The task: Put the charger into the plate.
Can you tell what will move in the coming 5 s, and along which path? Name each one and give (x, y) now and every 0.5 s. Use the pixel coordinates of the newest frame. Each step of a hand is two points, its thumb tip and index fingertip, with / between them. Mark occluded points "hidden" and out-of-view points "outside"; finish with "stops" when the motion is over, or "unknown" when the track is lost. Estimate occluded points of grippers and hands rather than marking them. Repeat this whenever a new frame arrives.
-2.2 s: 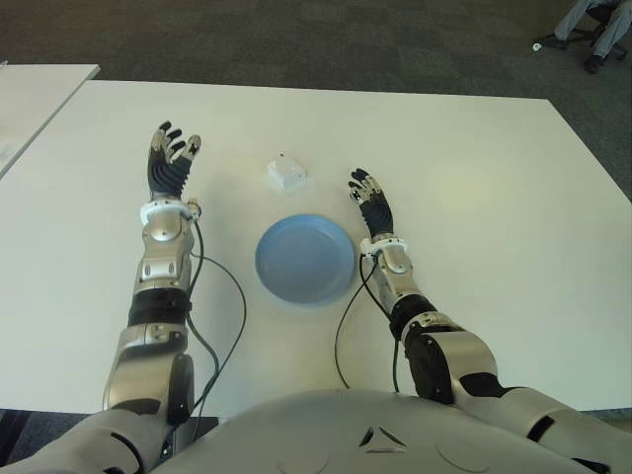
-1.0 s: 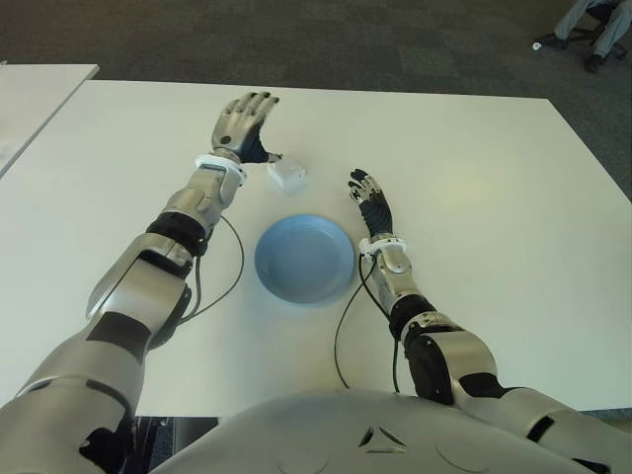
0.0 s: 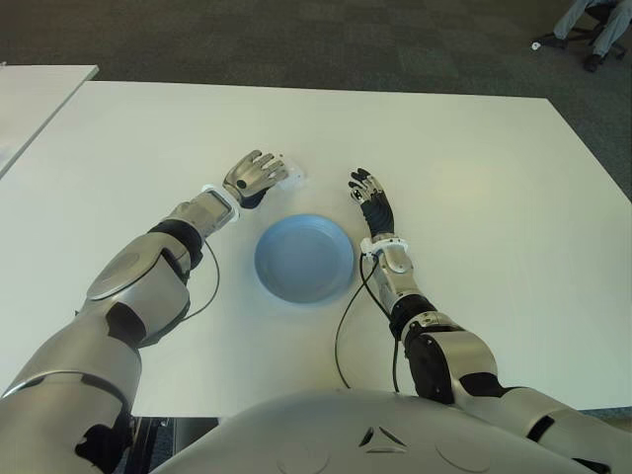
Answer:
white charger: (286, 172) (284, 172) (282, 172) (279, 180) (275, 194) (255, 206) stops
left robot hand: (270, 188)/(287, 174) (267, 188)/(285, 173) (265, 189)/(282, 173) (256, 203)/(278, 183) (242, 225)/(273, 199) (220, 246)/(257, 206) (216, 253)/(254, 210) (214, 256)/(248, 212) (226, 237)/(241, 192) (238, 218)/(234, 172) (238, 205)/(223, 162)

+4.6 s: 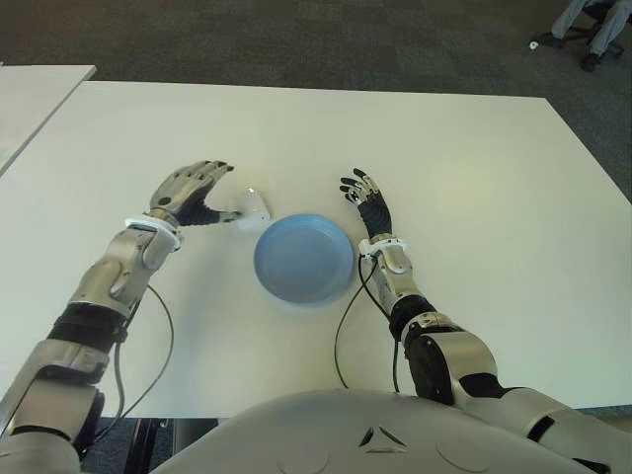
left robot hand: (241, 214)/(233, 168) (238, 203)/(221, 160) (235, 200)/(213, 160) (232, 207)/(211, 168) (237, 208)/(217, 169) (239, 204)/(219, 162) (240, 200)/(220, 156) (242, 197)/(221, 149) (251, 197)/(230, 149) (262, 204)/(241, 161) (266, 212)/(244, 176)

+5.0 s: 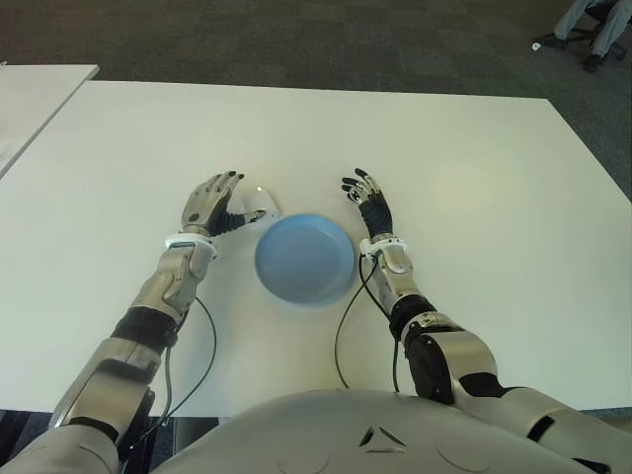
left robot hand: (266, 212)/(244, 176) (266, 216)/(243, 182) (266, 223)/(243, 190) (268, 224)/(247, 190) (269, 226)/(252, 189) (269, 227)/(257, 188) (269, 227)/(258, 188) (269, 226)/(258, 188) (270, 226)/(258, 190) (269, 223)/(255, 188) (264, 222)/(247, 192)

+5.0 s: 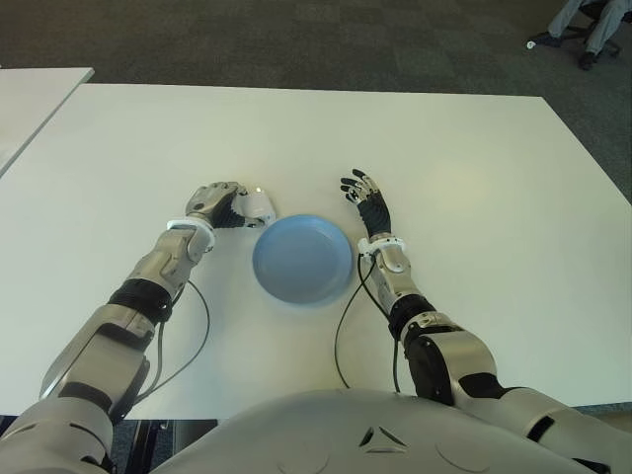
white charger: (255, 207) (250, 206) (247, 206) (243, 208) (234, 179) (251, 176) (264, 177) (276, 189) (287, 201) (291, 218) (295, 240)
left robot hand: (264, 222)/(247, 192) (260, 222)/(242, 191) (258, 222)/(239, 192) (255, 225)/(235, 194) (244, 201)/(223, 161) (261, 201)/(240, 157) (273, 203)/(253, 155) (283, 215)/(267, 168) (293, 227)/(280, 181) (293, 242)/(286, 195) (297, 243)/(294, 184)

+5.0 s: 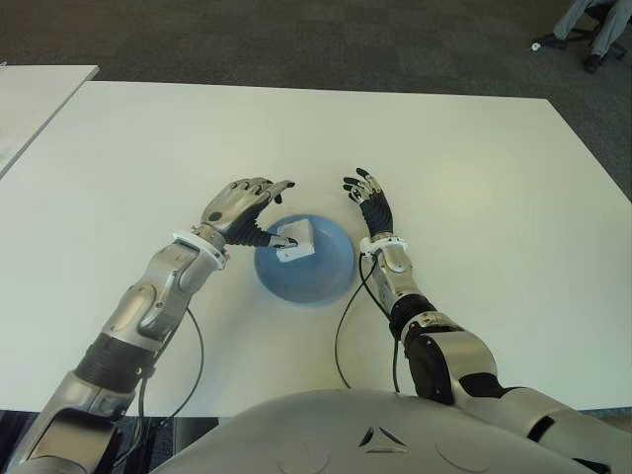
white charger: (295, 240) (305, 251) stops
left robot hand: (297, 243)/(294, 184) (297, 246)/(295, 186) (297, 242)/(293, 188) (288, 232)/(280, 185) (244, 198)/(227, 158) (200, 165)/(174, 131) (214, 189)/(188, 165) (225, 189)/(202, 170) (232, 192)/(209, 173) (236, 197)/(214, 177) (241, 205)/(219, 182)

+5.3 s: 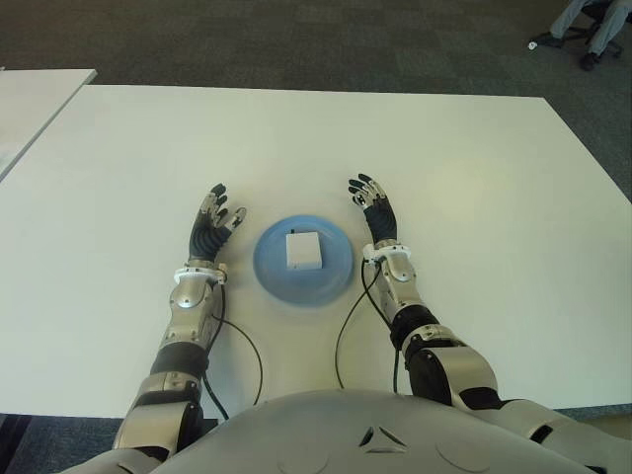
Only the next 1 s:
left robot hand: (244, 209)/(222, 185) (250, 217)/(228, 191) (256, 221)/(233, 195)
right robot hand: (355, 196)/(358, 175) (360, 199)/(367, 174) (364, 200)/(372, 176)

